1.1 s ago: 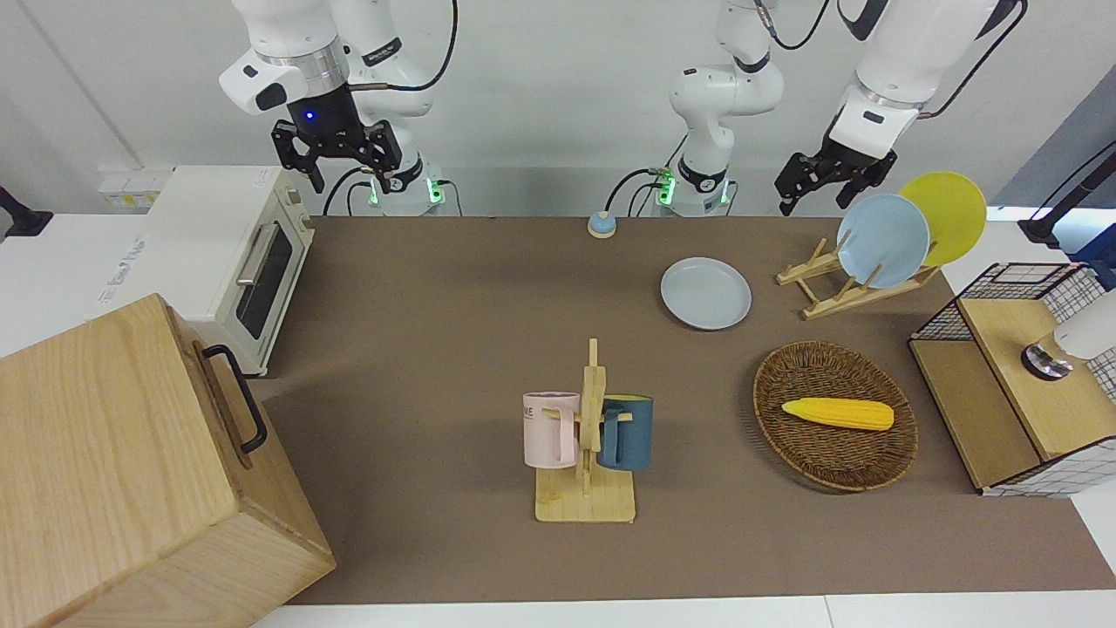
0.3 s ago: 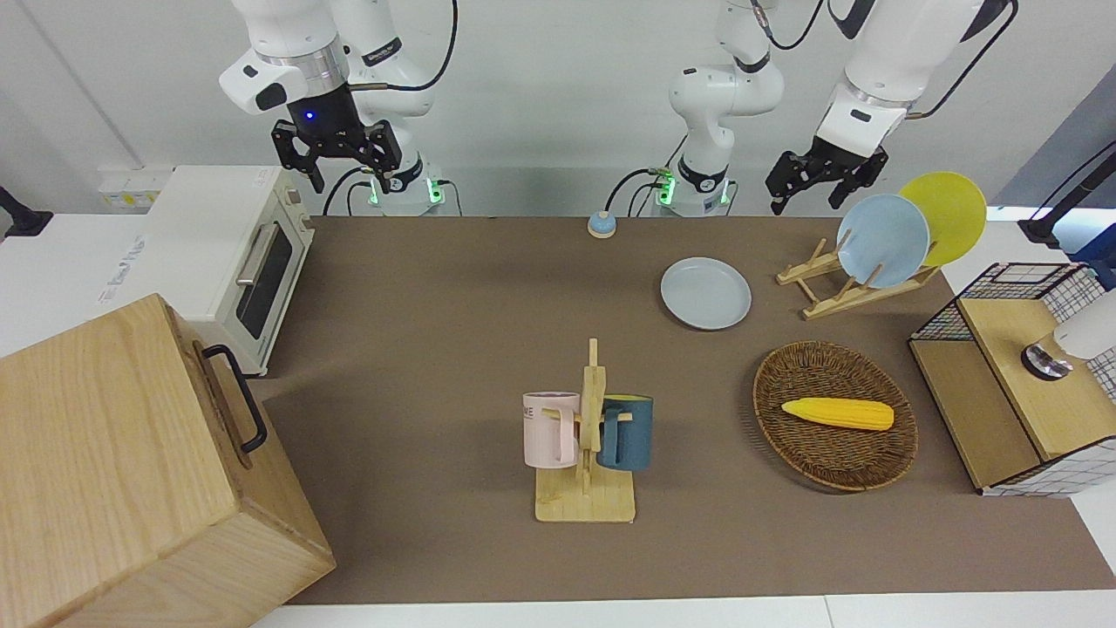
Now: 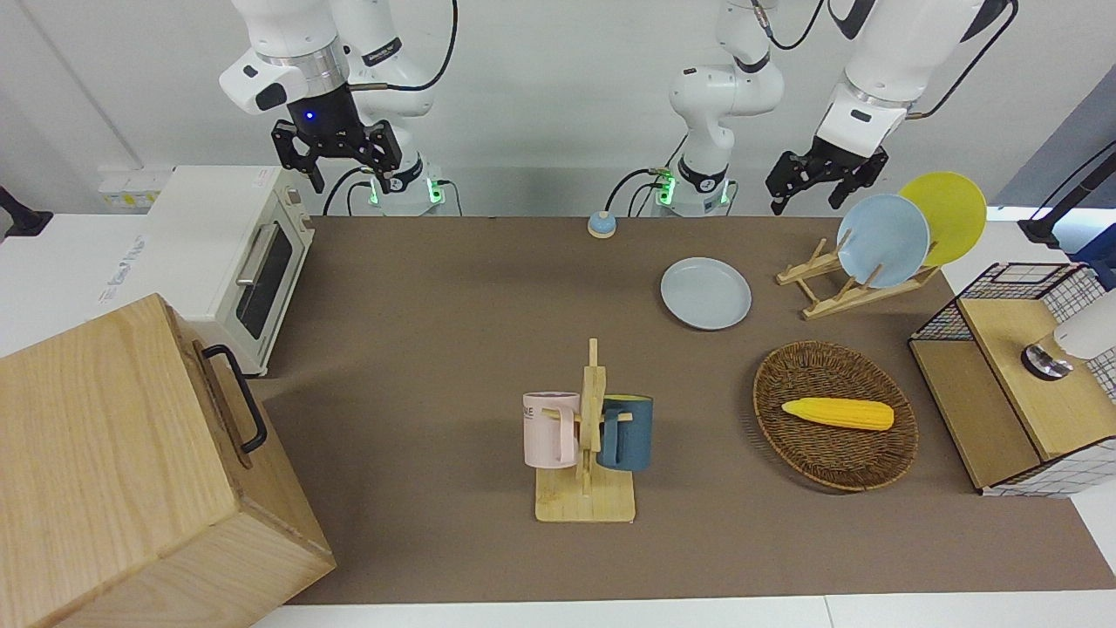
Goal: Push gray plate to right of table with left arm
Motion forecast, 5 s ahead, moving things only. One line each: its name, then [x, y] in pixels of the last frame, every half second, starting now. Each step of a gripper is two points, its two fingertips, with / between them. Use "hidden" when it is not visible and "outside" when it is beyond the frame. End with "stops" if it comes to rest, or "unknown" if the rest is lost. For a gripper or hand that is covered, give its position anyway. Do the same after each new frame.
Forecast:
robot's left gripper: [778, 211]/[831, 204] [773, 214]/[824, 209] [770, 246]/[819, 243] [762, 259]/[806, 257] [749, 264]/[789, 262] [732, 277]/[768, 273] [726, 279]/[758, 273] [725, 284]/[753, 278] [733, 289]/[742, 287] [737, 288]/[738, 288] [721, 289]/[722, 289]

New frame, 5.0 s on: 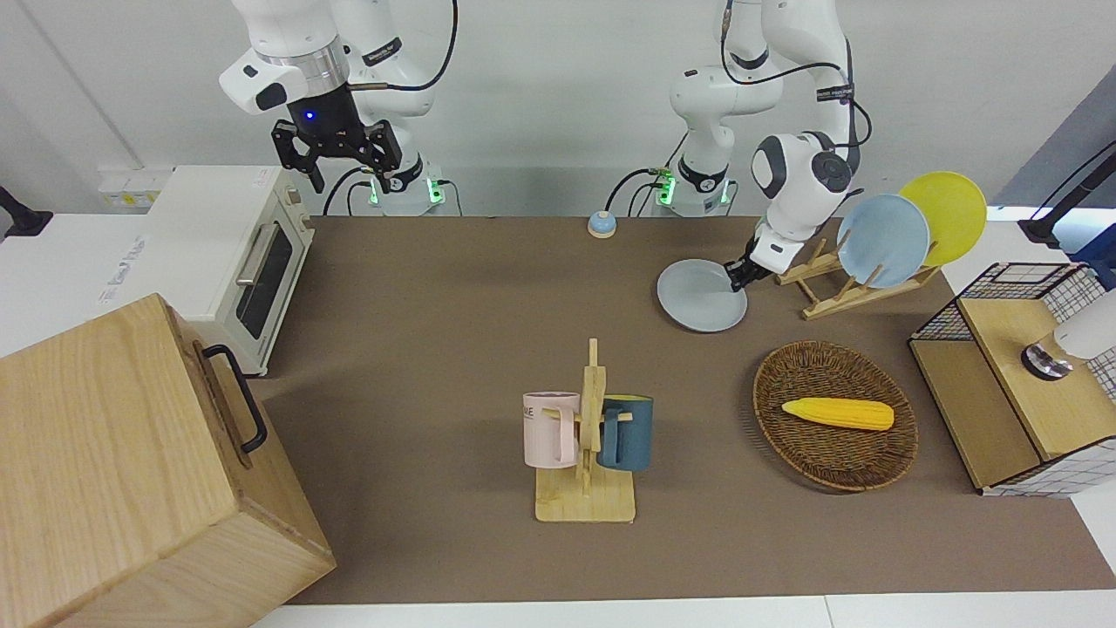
gray plate: [701, 295] [656, 295] [638, 293] [607, 290] [567, 291] [541, 294] [518, 296] [499, 298] stops
robot's left gripper: [721, 289]/[722, 289] [685, 286]/[686, 286] [639, 278]/[641, 278] [604, 279]/[606, 278] [581, 282]/[582, 281] [552, 282]/[554, 281] [542, 283]/[544, 283] [524, 288]/[538, 284] [525, 289]/[560, 279] [599, 284]/[640, 278] [707, 287]/[752, 282]

